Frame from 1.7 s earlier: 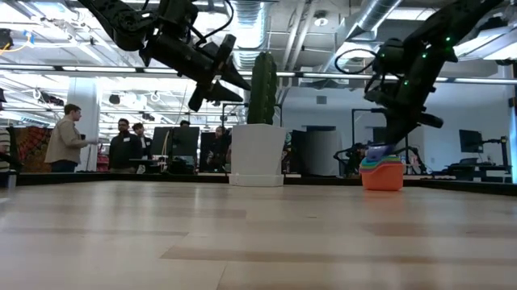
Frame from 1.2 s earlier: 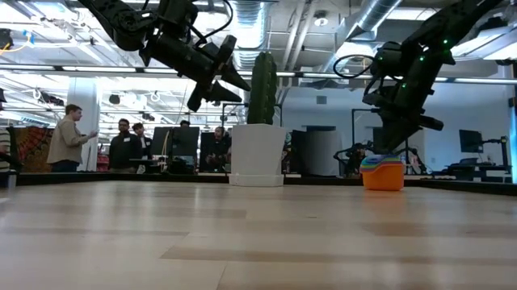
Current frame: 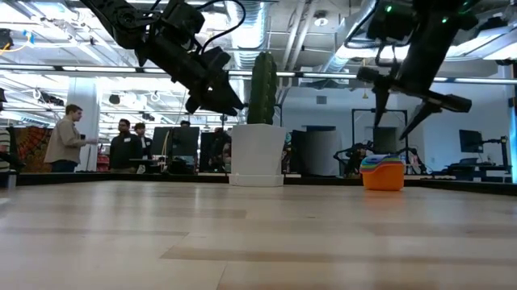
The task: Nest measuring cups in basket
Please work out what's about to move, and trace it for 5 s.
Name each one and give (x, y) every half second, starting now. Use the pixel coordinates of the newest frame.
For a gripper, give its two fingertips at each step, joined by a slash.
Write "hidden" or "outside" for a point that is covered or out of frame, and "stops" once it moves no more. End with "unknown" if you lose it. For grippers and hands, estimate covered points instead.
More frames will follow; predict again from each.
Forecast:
small purple measuring cup: (380, 162) (380, 162) (380, 162) (380, 162) (381, 162) (384, 162) (387, 161) (392, 157) (403, 134) (408, 105) hidden
orange measuring cup with nested colorful cups: (382, 174) (382, 174) (382, 174) (382, 174) (383, 174) (384, 174) (387, 174) (391, 170) (401, 149) (419, 112) (480, 74)
robot's left gripper: (237, 112)/(243, 107) (237, 113)/(242, 108) (235, 115)/(241, 110) (237, 113)/(241, 109) (236, 114)/(241, 110) (236, 114)/(241, 110) (236, 114)/(241, 110) (234, 116)/(239, 112) (234, 116)/(240, 112) (240, 110)/(247, 103) (249, 84)/(259, 73)
robot's right gripper: (374, 130)/(400, 140) (366, 150)/(393, 159) (358, 149)/(400, 163) (358, 169)/(397, 179) (358, 171)/(393, 177) (373, 172)/(393, 175) (382, 174)/(401, 175) (382, 168)/(400, 169) (400, 142)/(417, 144) (440, 103)/(453, 110) outside

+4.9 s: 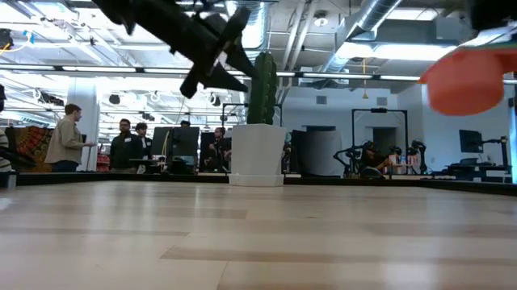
orange measuring cup with nested colorful cups: (469, 79) (501, 64) hidden hidden hidden hidden hidden hidden hidden hidden hidden
robot's left gripper: (249, 90)/(259, 80) (251, 69)/(262, 55) (328, 49)/(344, 29) (361, 29)/(382, 7) (365, 15)/outside (366, 14)/outside (366, 15)/outside (364, 19)/outside stops

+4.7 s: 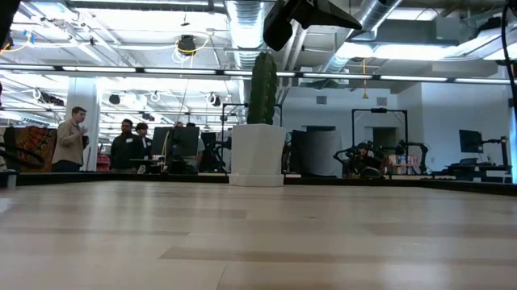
robot's left gripper: (364, 20)/outside (368, 21)/outside outside outside (230, 8)/outside (221, 17)/(221, 17) (224, 25)/(224, 25) (219, 14)/(219, 14) (187, 15)/(187, 15) (170, 19)/(170, 19) (151, 20)/(151, 20)

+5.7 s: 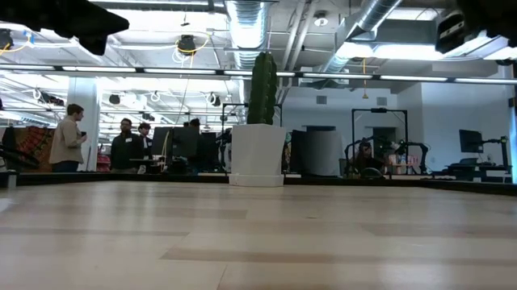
robot's left gripper: (130, 23)/(130, 23) (122, 31)/(122, 31) (128, 57)/(128, 57) (126, 64)/(126, 64) (122, 69)/(122, 69) (114, 68)/(114, 68) (115, 70)/(115, 70) (114, 70)/(114, 70) (114, 70)/(114, 70) outside outside
robot's right gripper: outside outside (438, 7)/(437, 8) (426, 29)/(426, 29) (427, 42)/(427, 43) (423, 61)/(423, 61) (422, 60)/(418, 63) (421, 65)/(417, 67) stops

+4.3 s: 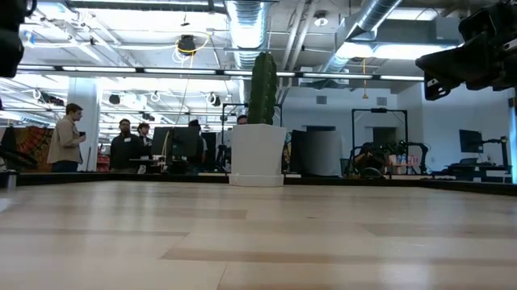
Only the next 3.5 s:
robot's left gripper: outside outside (72, 70)/(72, 70) (102, 104)/(102, 104) (96, 110)/(96, 110) stops

